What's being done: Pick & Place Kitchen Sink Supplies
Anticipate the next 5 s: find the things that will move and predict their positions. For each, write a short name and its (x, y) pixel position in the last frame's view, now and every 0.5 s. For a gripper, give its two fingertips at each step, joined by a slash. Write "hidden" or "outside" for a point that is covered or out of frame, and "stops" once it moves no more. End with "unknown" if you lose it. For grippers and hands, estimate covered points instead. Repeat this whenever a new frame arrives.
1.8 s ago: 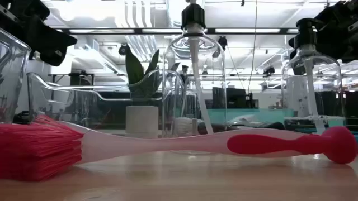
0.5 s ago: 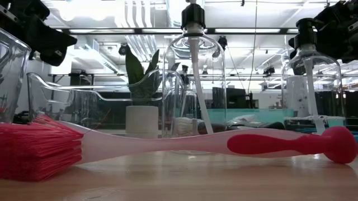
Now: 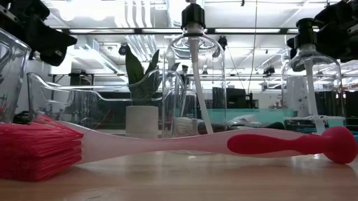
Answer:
clear pump bottle: (311, 89) (311, 89) (311, 89) (311, 89) (311, 89) (311, 89) (311, 89) (310, 85) (310, 81) (288, 67) (264, 58)
robot's right gripper: (287, 43)/(287, 43) (288, 41)/(288, 41) outside/(302, 6) outside/(308, 22) (341, 17)/(310, 44) (335, 33)/(303, 59) (324, 31)/(291, 56) (310, 41)/(281, 62) (298, 42)/(282, 55) (276, 20)/(266, 31) (249, 14)/(250, 20)

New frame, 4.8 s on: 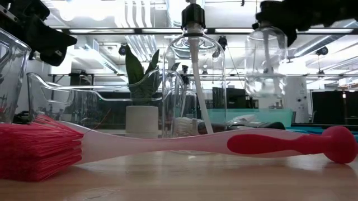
clear pump bottle: (266, 55) (260, 62) (254, 69) (254, 86) (252, 99) (254, 105) (255, 106) (255, 105) (251, 105) stops
robot's right gripper: (254, 19)/(251, 26) (249, 17)/(253, 22) (243, 41)/(248, 44) (244, 69)/(250, 71) (245, 87)/(251, 88) (244, 91)/(252, 92) (245, 93)/(257, 94) (242, 90)/(256, 92) (248, 82)/(260, 85) (256, 45)/(254, 62) outside

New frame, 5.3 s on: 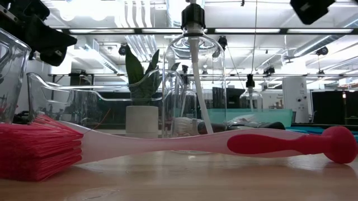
clear pump bottle: hidden hidden hidden hidden hidden hidden hidden hidden (288, 13) (272, 36) (265, 56)
robot's right gripper: outside outside outside outside outside outside outside outside outside (259, 9)/(263, 14) (255, 40)/(261, 43)

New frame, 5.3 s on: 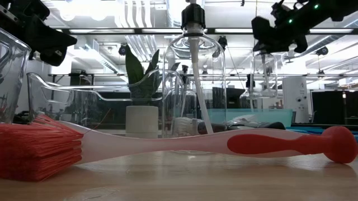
clear pump bottle: (263, 68) (266, 80) (268, 93) (270, 102) (268, 104) (265, 103) stops
robot's right gripper: (253, 51)/(259, 53) (253, 69)/(259, 69) (255, 78)/(261, 79) (259, 85)/(267, 86) (255, 88)/(266, 91) (252, 87)/(266, 90) (252, 77)/(265, 82) (252, 59)/(258, 71) (260, 30)/(254, 51) (248, 13)/(236, 39) outside/(201, 26)

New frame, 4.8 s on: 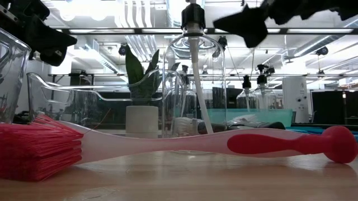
clear pump bottle: (195, 79) (195, 79) (195, 79) (203, 68) (213, 53) (222, 40) (221, 43) (221, 58) (221, 82) (220, 99) (217, 103)
robot's right gripper: outside/(213, 25) outside/(190, 31) (187, 9)/(183, 35) (183, 16)/(182, 32) (187, 8)/(185, 22) outside (219, 1)/(222, 8) (215, 41)/(221, 44) (211, 66)/(218, 67) (214, 79)/(220, 80) (212, 85)/(219, 86)

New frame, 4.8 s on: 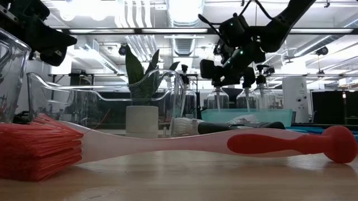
clear pump bottle: (185, 102) (185, 102) (185, 102) (185, 102) (185, 102) (185, 102) (185, 102) (185, 102) (184, 102) (185, 98) (192, 81)
robot's right gripper: (212, 84)/(219, 85) (211, 83)/(220, 84) (205, 83)/(218, 84) (206, 86)/(220, 86) (197, 78)/(209, 78) (184, 66)/(195, 69) (180, 77)/(191, 78) (179, 76)/(189, 78) (171, 82)/(181, 83) (175, 81)/(180, 82) (181, 60)/(186, 62)

